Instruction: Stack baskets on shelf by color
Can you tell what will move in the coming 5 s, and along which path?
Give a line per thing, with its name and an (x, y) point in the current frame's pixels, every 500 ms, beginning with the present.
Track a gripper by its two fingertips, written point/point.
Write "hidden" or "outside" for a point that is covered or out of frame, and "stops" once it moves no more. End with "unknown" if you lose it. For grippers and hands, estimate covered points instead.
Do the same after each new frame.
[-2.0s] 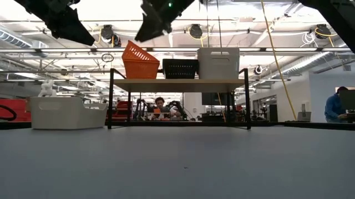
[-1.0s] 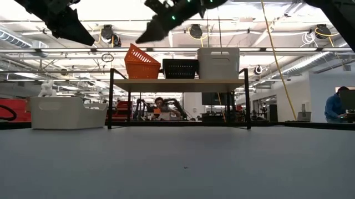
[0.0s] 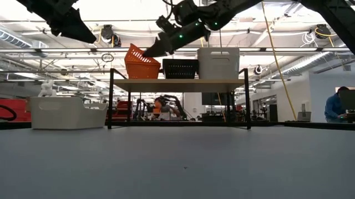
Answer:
orange perforated basket: (142, 60) (143, 59) (146, 48) (143, 52) (144, 65) stops
white plastic bin with handles: (68, 113) (68, 113) (68, 113) (68, 113) (68, 113) (68, 113) (68, 113) (68, 113) (68, 113) (68, 113) (75, 110)
robot's left gripper: (94, 42)/(96, 40) (95, 40)/(97, 38) (95, 40)/(97, 38) (95, 40)/(97, 38) (95, 40)/(97, 39) (95, 41)/(97, 39) (97, 43)/(99, 42) (98, 42)/(100, 41) (90, 48)/(92, 48) (79, 46)/(82, 45) (79, 46)/(82, 46)
robot's right gripper: (144, 52)/(147, 52) (143, 49)/(144, 49) (147, 38)/(147, 38) (146, 40)/(147, 40) (129, 23)/(130, 24) (137, 52)/(139, 51) (142, 55)/(144, 53) (124, 48)/(126, 47) (79, 41)/(87, 41) (62, 84)/(75, 80) (70, 95)/(74, 94)

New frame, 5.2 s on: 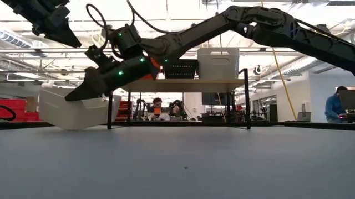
white plastic bin with handles: (78, 109) (88, 99) (125, 111) (125, 111) (153, 81) (188, 43) (217, 17) (218, 38) (219, 54) stops
robot's left gripper: (79, 47)/(82, 46) (77, 49)/(80, 49) (76, 50)/(79, 49) (76, 50)/(80, 49) (78, 52)/(81, 51) (78, 51)/(82, 50) (86, 49)/(89, 48) (97, 51)/(99, 50) (98, 50)/(100, 49) (104, 24)/(105, 20) (105, 23)/(104, 18)
robot's right gripper: (68, 93)/(69, 93) (109, 65)/(108, 65) (112, 52)/(114, 56) (127, 82)/(129, 83) (153, 82)/(153, 82) outside (223, 10)/(223, 10) (226, 31)/(226, 31) (228, 30)/(227, 31) outside (219, 12)/(217, 17)

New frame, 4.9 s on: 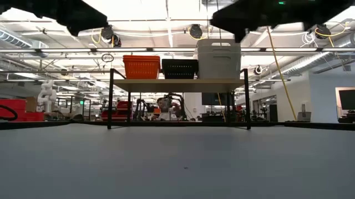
robot's left gripper: (107, 22)/(106, 17) (94, 35)/(94, 31) (88, 44)/(85, 39) (87, 50)/(84, 46) (87, 55)/(87, 55) (91, 54)/(90, 53) stops
robot's right gripper: (211, 8)/(209, 14) outside/(261, 5) (289, 21)/(282, 26) (292, 19)/(285, 24) stops

